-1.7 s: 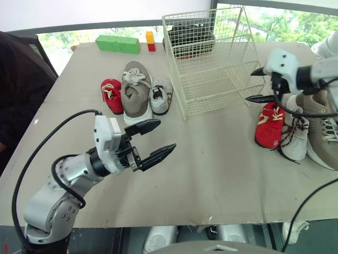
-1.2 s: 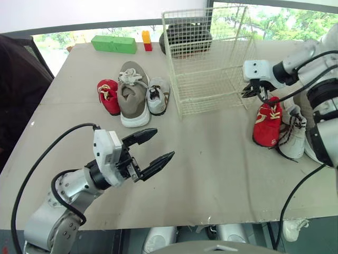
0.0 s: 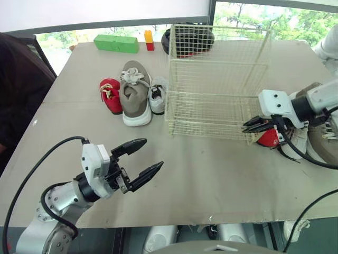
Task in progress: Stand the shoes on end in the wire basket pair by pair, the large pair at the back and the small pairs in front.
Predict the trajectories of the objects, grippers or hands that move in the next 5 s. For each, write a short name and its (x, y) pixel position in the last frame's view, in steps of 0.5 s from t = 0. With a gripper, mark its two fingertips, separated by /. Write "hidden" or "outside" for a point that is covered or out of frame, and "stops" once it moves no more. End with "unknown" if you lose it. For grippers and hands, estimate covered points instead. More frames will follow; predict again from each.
cream wire basket: (217, 85) (217, 85) (217, 86) (215, 86) (216, 87) (213, 86) (208, 85) stops
large taupe sneaker: (135, 94) (137, 93) (139, 93) (139, 93) (126, 52) (179, 32) (225, 46) (225, 45) (210, 36) (202, 36) (203, 40)
large taupe sneaker: (321, 124) (320, 124) (319, 124) (318, 124) (320, 125) (318, 124) (316, 122) (314, 121) stops
small white sneaker: (159, 96) (160, 96) (162, 95) (162, 96) (162, 95) (158, 96) (153, 96) stops
small white sneaker: (293, 133) (294, 133) (295, 134) (295, 134) (295, 134) (292, 133) (290, 130) (289, 129) stops
left gripper: (147, 140)/(164, 162) (142, 123)/(157, 139) (137, 106)/(150, 116) (134, 98)/(142, 102) (114, 58)/(120, 58) (139, 34)/(148, 44) (176, 41)/(177, 59) (157, 17)/(165, 28) (158, 35)/(170, 36) (172, 56)/(182, 55) (176, 54)/(186, 54)
right gripper: (243, 125)/(242, 131) (244, 115)/(237, 133) (245, 106)/(231, 135) (248, 104)/(232, 140) (246, 87)/(230, 126) (259, 31)/(246, 66) (257, 15)/(251, 46) (248, 24)/(245, 44) (237, 25)/(234, 36) (231, 32)/(227, 41) (233, 39)/(229, 51)

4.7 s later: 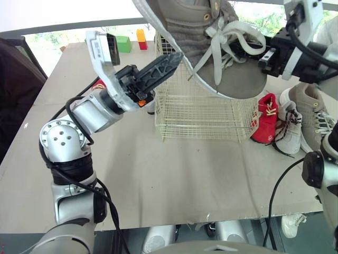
large taupe sneaker: (203, 38) (203, 42) (202, 46) (192, 25) (185, 8) (197, 26) (195, 24) (201, 38) (206, 43) (213, 42) (205, 41)
left gripper: (173, 55)/(183, 53) (178, 54)/(188, 54) (184, 53)/(192, 54) outside outside (182, 18)/(187, 30) (178, 14)/(185, 25) (172, 25)/(181, 43) (178, 33)/(188, 53) (194, 38)/(203, 60) (188, 40)/(197, 58)
right gripper: (232, 36)/(228, 46) (234, 42)/(229, 54) (235, 48)/(230, 63) (266, 78)/(247, 99) (300, 102)/(267, 129) (316, 83)/(287, 113) (337, 86)/(328, 108) (337, 91)/(325, 114) (337, 94)/(322, 117) (337, 97)/(320, 118) (337, 97)/(316, 118)

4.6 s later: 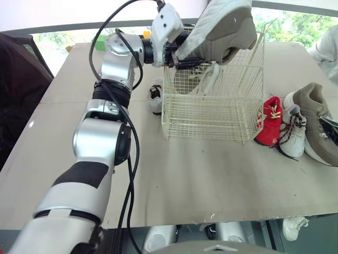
cream wire basket: (213, 85) (209, 86) (204, 88) (205, 88) (208, 88) (210, 88) (209, 88) (206, 87) (203, 86) (201, 85) (200, 85)
large taupe sneaker: (214, 41) (203, 41) (192, 40) (193, 42) (196, 44) (200, 45) (200, 44) (197, 43) (192, 42) (189, 43) (184, 44)
large taupe sneaker: (316, 124) (312, 122) (308, 121) (309, 121) (311, 122) (314, 124) (314, 123) (319, 96) (286, 32) (247, 14) (227, 24)
small white sneaker: (157, 96) (154, 98) (152, 99) (153, 99) (155, 99) (157, 98) (155, 98) (152, 98) (148, 98) stops
small white sneaker: (292, 131) (288, 130) (285, 128) (285, 129) (287, 129) (290, 130) (289, 130) (288, 129) (286, 127) (283, 126) (280, 126)
left gripper: (197, 39)/(206, 61) (186, 40)/(194, 57) (175, 42)/(183, 53) (181, 61)/(190, 76) (190, 85)/(201, 106) (200, 97)/(208, 124) (207, 97)/(213, 127) (204, 88)/(213, 117) (193, 77)/(207, 100) (177, 73)/(194, 94) (163, 74)/(180, 94)
right gripper: (337, 98)/(319, 119) (337, 97)/(315, 118) (337, 96)/(312, 117) (337, 98)/(310, 116) (335, 101)/(308, 116) (337, 111)/(312, 122) (334, 119)/(318, 127) (334, 99)/(328, 107) (296, 34)/(292, 41) (258, 13)/(252, 19) (240, 25)/(233, 30)

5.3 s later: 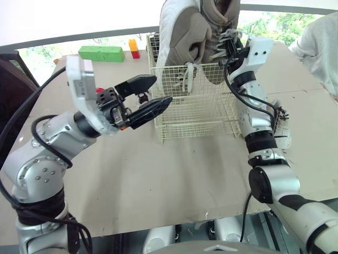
cream wire basket: (200, 85) (201, 86) (205, 85) (213, 86) (215, 86) (213, 85) (213, 85) (214, 84) (213, 83) (211, 83) (208, 83)
large taupe sneaker: (183, 46) (185, 46) (189, 46) (200, 46) (201, 45) (199, 45) (199, 45) (200, 43) (197, 42) (191, 43) (185, 44)
large taupe sneaker: (220, 31) (228, 38) (234, 44) (244, 46) (246, 45) (245, 44) (245, 44) (246, 42) (245, 41) (241, 42) (238, 42)
small white sneaker: (146, 101) (147, 99) (151, 99) (157, 98) (151, 88) (136, 62) (194, 107) (202, 109) (205, 112) (206, 115) (207, 118)
small white sneaker: (278, 125) (281, 127) (284, 128) (291, 131) (293, 132) (291, 131) (291, 131) (292, 130) (291, 129) (289, 128) (287, 127)
left gripper: (157, 78)/(173, 98) (143, 93)/(158, 112) (138, 97)/(154, 113) (135, 106)/(154, 110) (146, 97)/(157, 99) (126, 73)/(132, 76) (171, 104)/(169, 118) (182, 101)/(177, 114) (186, 102)/(181, 114) (186, 104)/(181, 117) (185, 107)/(181, 120)
right gripper: (235, 34)/(227, 39) (239, 53)/(228, 60) (235, 88)/(218, 107) (239, 120)/(231, 154) (255, 109)/(241, 144) (243, 89)/(231, 125) (222, 65)/(217, 99) (222, 84)/(218, 100) (224, 87)/(221, 100) (228, 78)/(224, 100) (231, 70)/(227, 99)

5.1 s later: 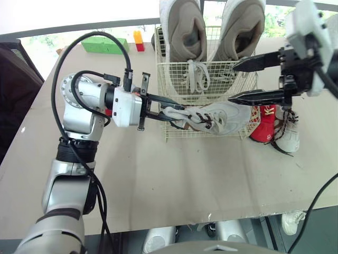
small white sneaker: (208, 119) (213, 113) (212, 101) (207, 83) (202, 74) (205, 74) (201, 77) (202, 76) (203, 75) (200, 76) (196, 80)
left gripper: (185, 107)/(181, 121) (192, 102)/(185, 115) (188, 96)/(185, 105) (177, 90)/(182, 92) (182, 86)/(190, 86) (187, 84)/(193, 86) (185, 87)/(198, 94) (187, 84)/(198, 89) (189, 81)/(198, 84) (188, 77)/(195, 85) (185, 73)/(190, 89)
right gripper: (232, 68)/(228, 99) (233, 89)/(228, 111) (230, 94)/(225, 109) (224, 87)/(218, 99) (217, 84)/(210, 93) (218, 83)/(212, 92) (214, 85)/(208, 95) (214, 85)/(207, 94) (214, 85)/(207, 94) (226, 91)/(216, 105) (246, 102)/(230, 123)

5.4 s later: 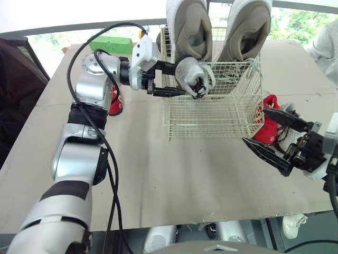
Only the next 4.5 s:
cream wire basket: (212, 83) (213, 83) (211, 83) (208, 84) (205, 84) (206, 81) (203, 86) (205, 86) (209, 86) (211, 86)
large taupe sneaker: (190, 45) (191, 45) (188, 46) (185, 46) (182, 47) (183, 43) (179, 49) (181, 48) (186, 48) (188, 48)
large taupe sneaker: (243, 43) (245, 43) (241, 43) (237, 44) (233, 44) (233, 42) (230, 45) (232, 45) (238, 45) (240, 45)
small white sneaker: (192, 82) (193, 86) (190, 86) (187, 86) (185, 87) (186, 83) (183, 89) (185, 89) (189, 89) (191, 88)
small white sneaker: (290, 129) (291, 129) (295, 115) (299, 101) (303, 86) (252, 35) (230, 72) (228, 83) (233, 84) (234, 84)
left gripper: (183, 70)/(186, 92) (166, 29)/(173, 55) (178, 53)/(186, 81) (190, 78)/(198, 107) (202, 102)/(210, 132) (177, 104)/(192, 126) (165, 104)/(181, 127) (146, 92)/(166, 104) (111, 103)/(131, 110) (105, 103)/(117, 103)
right gripper: (262, 110)/(242, 138) (296, 116)/(272, 132) (300, 105)/(282, 118) (304, 94)/(292, 103) (308, 84)/(302, 89) (262, 39)/(253, 46) (241, 77)/(230, 86) (251, 92)/(231, 108) (244, 98)/(227, 121) (239, 101)/(224, 126)

